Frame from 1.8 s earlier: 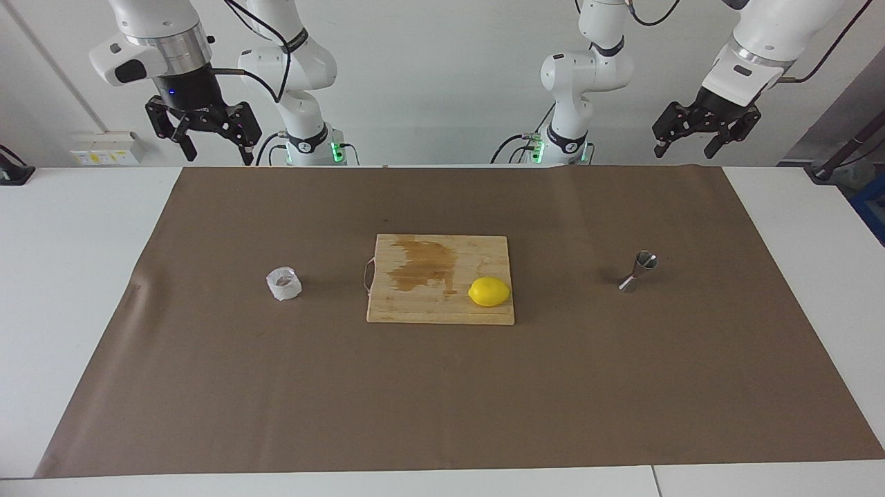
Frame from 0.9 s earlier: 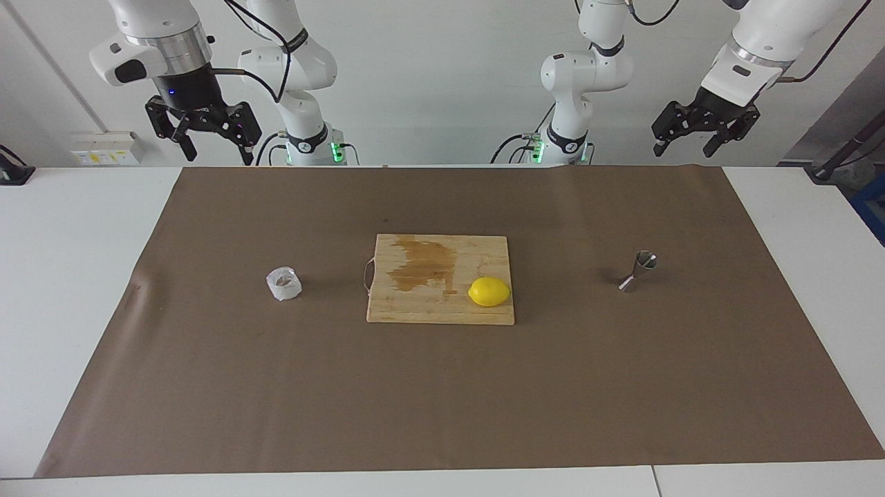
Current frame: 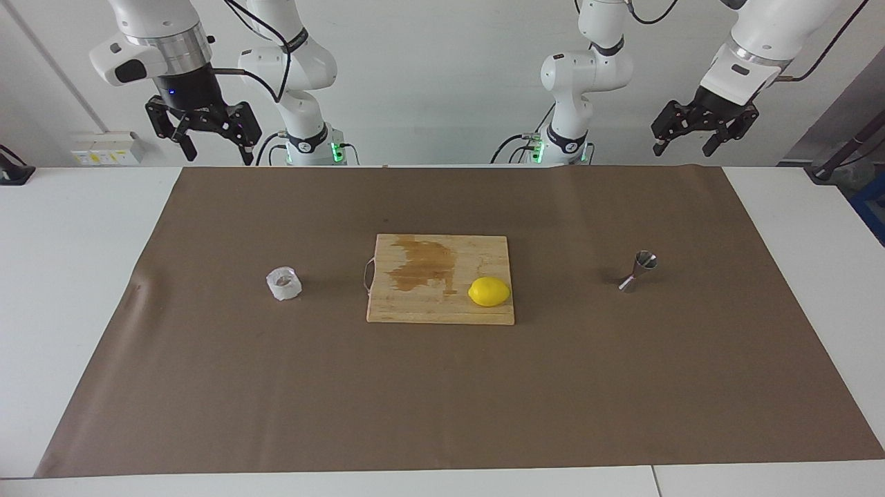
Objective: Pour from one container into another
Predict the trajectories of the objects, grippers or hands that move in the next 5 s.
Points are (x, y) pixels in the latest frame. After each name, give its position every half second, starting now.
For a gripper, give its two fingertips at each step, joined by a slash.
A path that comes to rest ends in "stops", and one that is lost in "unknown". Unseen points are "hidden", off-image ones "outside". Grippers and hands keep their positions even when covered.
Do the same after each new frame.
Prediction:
robot's left gripper: (661, 151)/(706, 151) (645, 153)/(675, 148) (614, 175)/(624, 152) (611, 203)/(611, 172) (642, 232)/(629, 199) (644, 256)/(633, 220) (655, 266)/(644, 229) (659, 270)/(648, 235) (649, 273)/(641, 241) stops

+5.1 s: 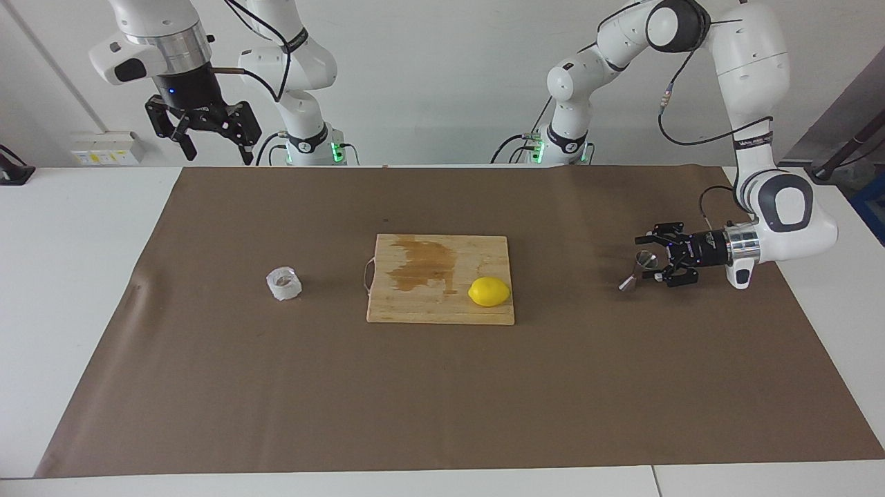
metal jigger: (637, 271) (637, 271) (637, 272) (636, 272) (622, 270) (589, 270) (545, 271) (493, 266) (439, 261) (425, 258) (429, 258)
robot's left gripper: (644, 275)/(637, 243) (641, 270)/(636, 248) (639, 268)/(635, 251) (638, 268)/(635, 251) (624, 267)/(622, 249) (594, 267)/(592, 247) (545, 271)/(541, 249) (482, 276)/(475, 254) (430, 265)/(422, 245) stops

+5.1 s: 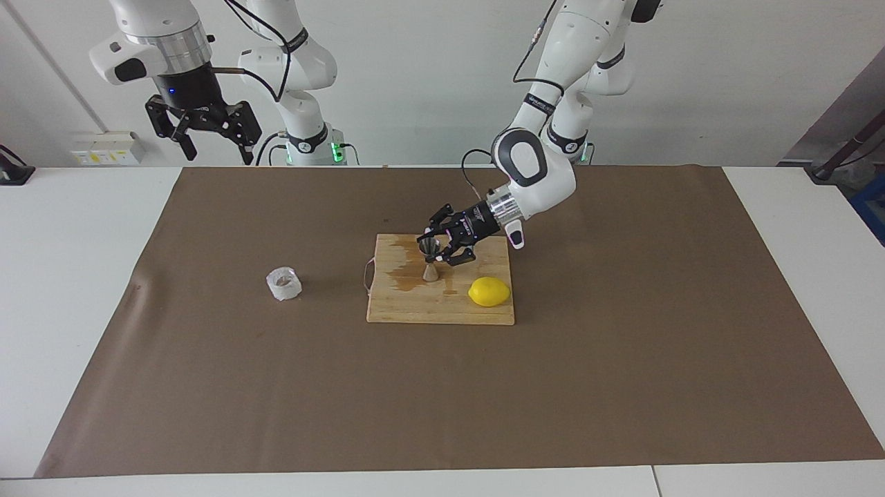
robot's left gripper: (426, 262)/(419, 244) (428, 262)/(420, 244) (433, 266)/(421, 235) (429, 258)/(417, 225) (450, 240)/(443, 213) (467, 245)/(475, 226) (490, 241)/(517, 233) (539, 225)/(580, 221) (622, 212)/(665, 205) (658, 206)/(701, 198) (662, 184)/(706, 177)
robot's right gripper: (194, 156)/(247, 161) (200, 156)/(252, 160) (209, 165)/(261, 164) (209, 197)/(261, 188) (224, 225)/(266, 200) (240, 244)/(266, 212) (253, 287)/(264, 253) (272, 297)/(277, 264) (279, 296)/(283, 264) (284, 304)/(288, 272) (289, 303)/(293, 278)

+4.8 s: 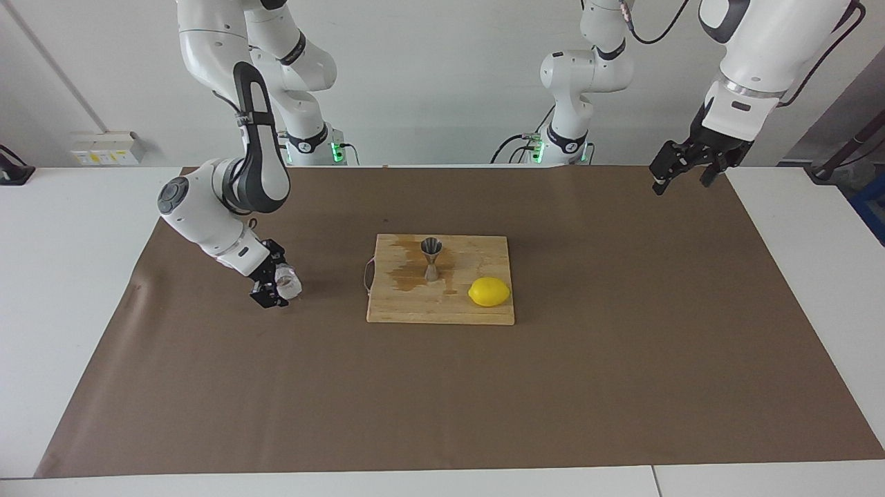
small clear cup: (285, 283) (286, 284) (305, 280) (321, 274) (341, 266) (355, 260) (372, 254) (392, 251) (411, 245) stops
robot's right gripper: (286, 304)/(290, 273) (291, 301)/(294, 284) (310, 296)/(312, 279) (323, 292)/(325, 274) (347, 283)/(349, 266) (360, 277)/(361, 260) (378, 270)/(377, 254) (397, 268)/(394, 253) (417, 262)/(411, 248) (419, 255)/(411, 241) (415, 256)/(407, 242)

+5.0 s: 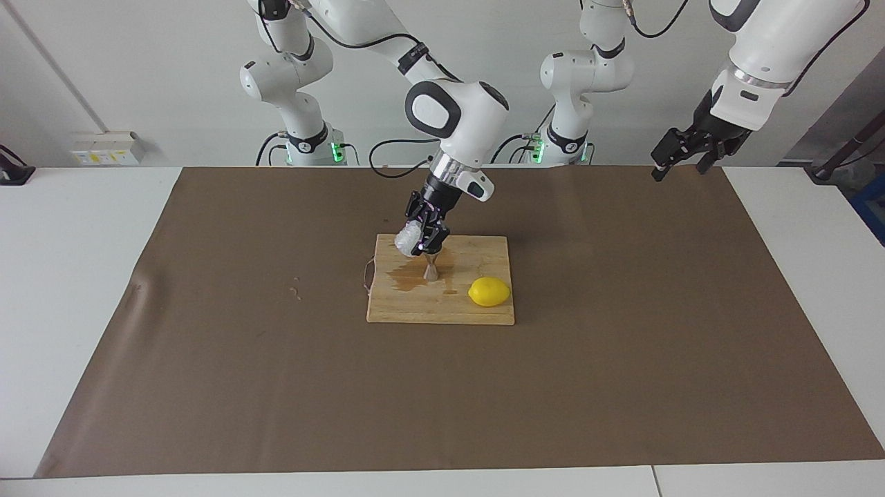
small clear cup: (411, 239) (409, 239) (403, 238) (404, 236) (395, 240) (368, 252) (343, 267) (317, 278) (295, 280) stops
robot's right gripper: (415, 255)/(407, 242) (414, 255)/(406, 241) (408, 254)/(403, 239) (408, 253)/(405, 238) (399, 257)/(399, 240) (371, 268)/(372, 249) (343, 289)/(345, 270) (319, 295)/(321, 277) (300, 296)/(301, 278) (295, 296)/(297, 280) (293, 301)/(297, 271)

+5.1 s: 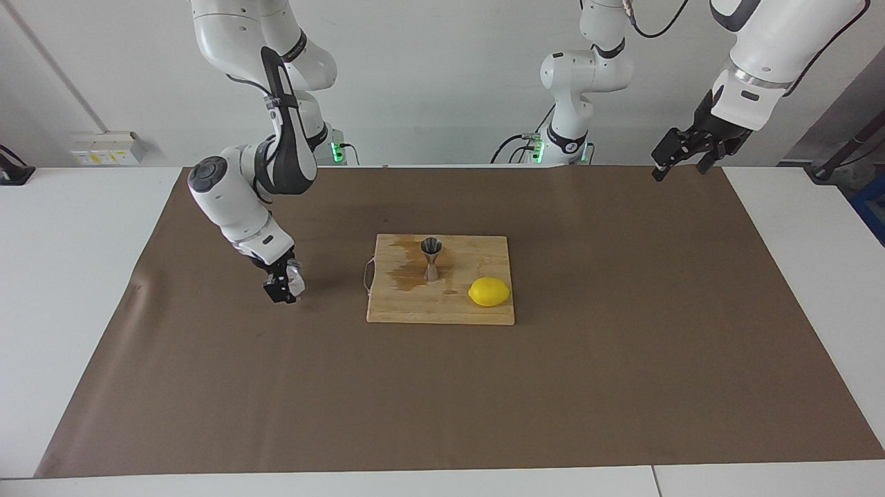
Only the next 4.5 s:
robot's right gripper: (292, 301)/(296, 270) (284, 294)/(294, 260) (254, 297)/(281, 263) (232, 283)/(276, 257) (225, 243)/(275, 240) (233, 203)/(283, 211) (221, 179)/(269, 186) (212, 183)/(260, 187) stops

